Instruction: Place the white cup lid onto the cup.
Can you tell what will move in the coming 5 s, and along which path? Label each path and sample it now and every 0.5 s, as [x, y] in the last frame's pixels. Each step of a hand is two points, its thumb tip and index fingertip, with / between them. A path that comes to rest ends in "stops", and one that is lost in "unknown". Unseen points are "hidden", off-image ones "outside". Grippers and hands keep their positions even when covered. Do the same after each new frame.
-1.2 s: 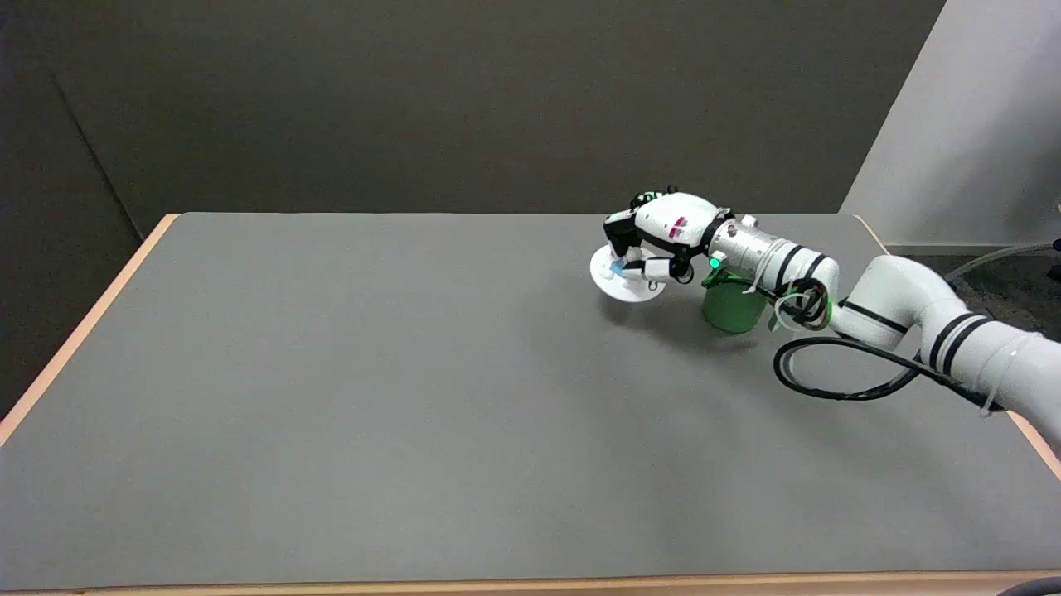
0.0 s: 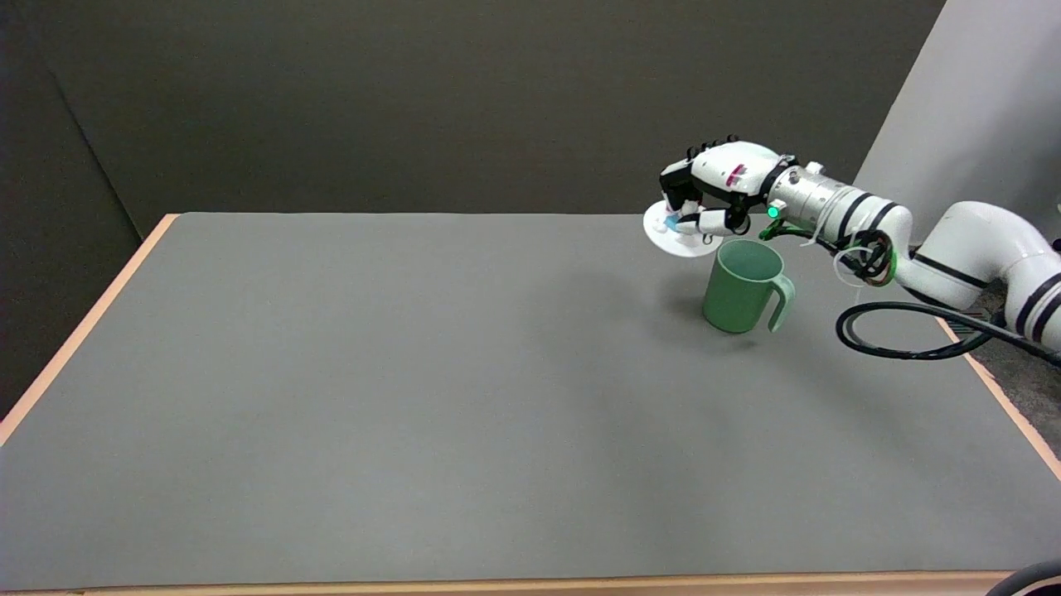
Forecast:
white cup lid: [681, 227] [705, 229] [729, 232] [748, 234] [757, 234] [751, 230] [742, 233] [742, 241] [749, 247] [756, 255] [758, 256]
five-fingered robot hand: [680, 220]/[675, 207] [704, 221]/[698, 209] [728, 223]/[722, 211] [748, 225]/[742, 212] [757, 226]/[754, 211] [751, 222]/[748, 208] [742, 225]/[740, 210] [743, 233]/[741, 218] [750, 240]/[747, 225] [756, 247]/[752, 232] [758, 248]/[753, 233]

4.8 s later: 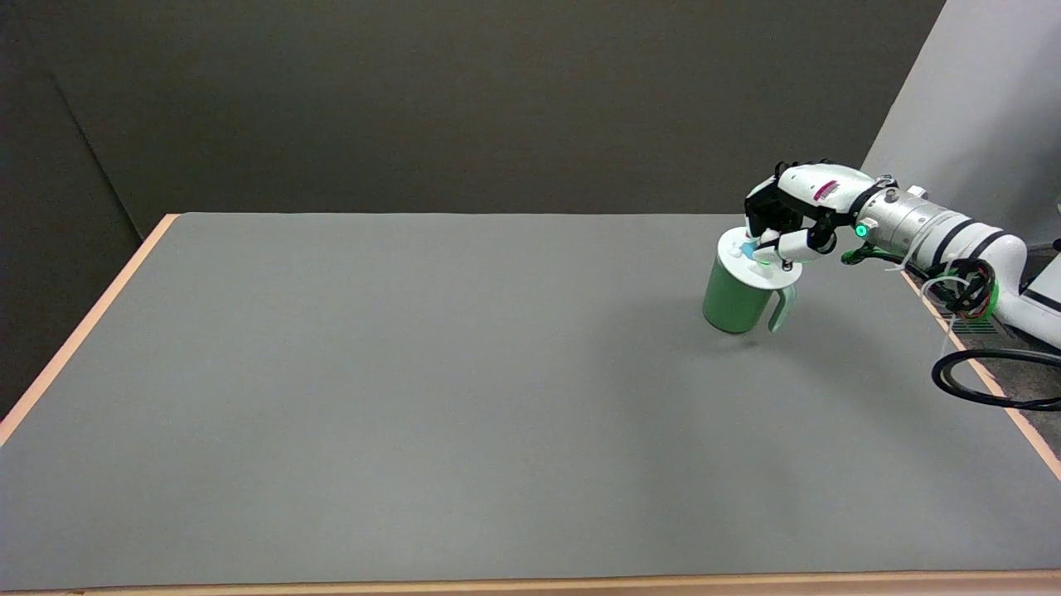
white cup lid: [759, 257] [755, 253] [742, 246] [741, 240] [745, 237] [750, 238] [753, 242] [754, 247] stops
five-fingered robot hand: [759, 248]/[754, 233] [755, 245]/[750, 230] [744, 239]/[739, 224] [743, 233]/[738, 219] [747, 229]/[742, 216] [751, 230]/[746, 217] [754, 234]/[749, 221] [753, 238]/[748, 225] [751, 242]/[744, 229] [752, 241]/[733, 222] [758, 225]/[724, 175]

